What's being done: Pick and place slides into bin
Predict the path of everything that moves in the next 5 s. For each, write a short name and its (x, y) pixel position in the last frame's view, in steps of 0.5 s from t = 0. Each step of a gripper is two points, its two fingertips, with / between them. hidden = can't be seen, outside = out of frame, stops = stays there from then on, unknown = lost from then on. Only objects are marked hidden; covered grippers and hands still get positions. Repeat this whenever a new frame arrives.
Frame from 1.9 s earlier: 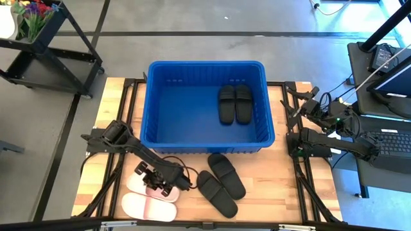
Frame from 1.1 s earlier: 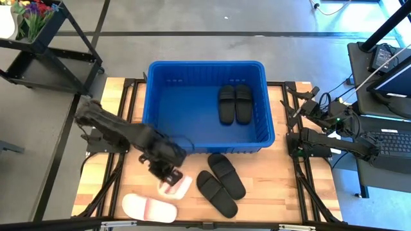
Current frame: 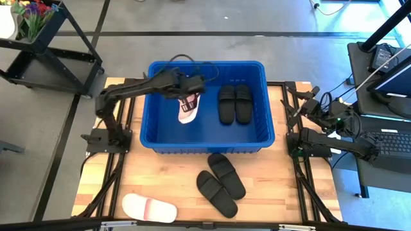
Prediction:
left gripper: (189, 104)/(189, 100) (188, 102)/(189, 98) (188, 101)/(188, 98) (187, 101)/(188, 97) (188, 100)/(188, 97) (188, 100)/(189, 96) (189, 100)/(189, 96) (189, 102)/(190, 95) (189, 106)/(190, 94) (189, 107)/(191, 92) (198, 107)/(201, 90)

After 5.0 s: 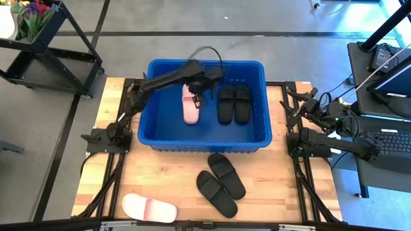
pink slide: (149, 208) (149, 208) (149, 208) (149, 208) (149, 208) (149, 207) (148, 206) (150, 203) (161, 186) (171, 145) (173, 112)
left gripper: (198, 107)/(201, 90) (191, 126)/(196, 109) (180, 153)/(189, 141) (159, 183)/(173, 182) (142, 195)/(157, 200) (141, 200)/(153, 203) (140, 200)/(147, 202) (142, 199)/(147, 201) (160, 185)/(163, 185) (164, 139)/(166, 136) (167, 109)/(168, 105)
right gripper: (279, 101)/(286, 90) (279, 101)/(286, 90) (281, 99)/(287, 88) (280, 96)/(288, 85) (276, 93)/(284, 82) (275, 89)/(283, 79) stops

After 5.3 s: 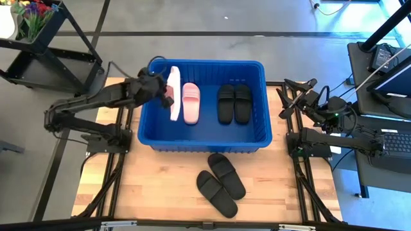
pink slide: (173, 94) (171, 97) (169, 100) (168, 102) stops
left gripper: (169, 94)/(169, 90) (168, 97)/(169, 93) (168, 100)/(168, 96) (168, 101)/(169, 98) (169, 101)/(170, 98) (170, 101)/(171, 98) (169, 102)/(170, 97) (168, 105)/(170, 96) (167, 106)/(170, 95) (167, 106)/(169, 94) (176, 105)/(177, 92)

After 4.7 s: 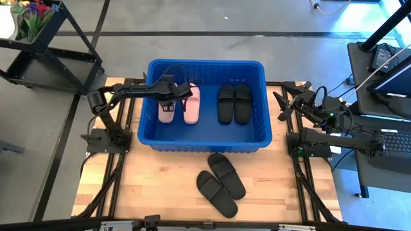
left gripper: (167, 105)/(169, 94) (182, 104)/(182, 92) (191, 105)/(189, 91) (190, 107)/(188, 93) (189, 108)/(185, 94) (185, 108)/(182, 95) (181, 108)/(178, 95) (180, 109)/(177, 95) (181, 108)/(178, 94) (184, 103)/(182, 90) (202, 103)/(202, 86)

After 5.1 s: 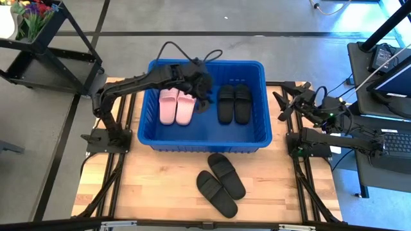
black slide: (227, 176) (227, 176) (227, 176) (227, 176) (227, 176) (227, 176) (227, 176) (226, 177) (231, 183) (229, 179) (221, 156)
left gripper: (206, 103)/(207, 86) (200, 108)/(200, 94) (194, 114)/(192, 102) (189, 119)/(187, 108) (186, 123)/(184, 112) stops
right gripper: (273, 92)/(281, 83) (264, 105)/(268, 94) (256, 118)/(255, 104) (244, 142)/(241, 127) (228, 182)/(223, 167) (225, 180)/(221, 167) (226, 178)/(222, 167) (227, 175)/(224, 170) (231, 180)/(229, 176) (228, 175)/(226, 171) (220, 151)/(218, 147)

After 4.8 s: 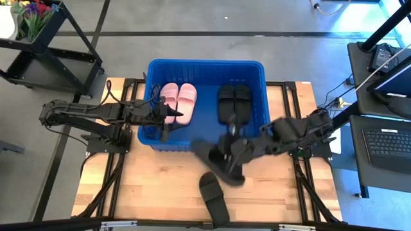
black slide: (218, 162) (227, 146) (237, 129) (244, 116) (244, 119) (245, 121) stops
left gripper: (186, 126)/(184, 114) (185, 124)/(184, 113) (185, 123)/(183, 111) (184, 121)/(182, 110) (184, 120)/(182, 109) stops
right gripper: (217, 157)/(215, 153) (226, 142)/(224, 138) (234, 126)/(233, 122) (241, 114)/(241, 110) (242, 116)/(242, 112) (242, 119)/(242, 114) (242, 120)/(242, 113) (241, 119)/(241, 107) (235, 139)/(234, 125) (228, 164)/(225, 149) (219, 189)/(214, 175)

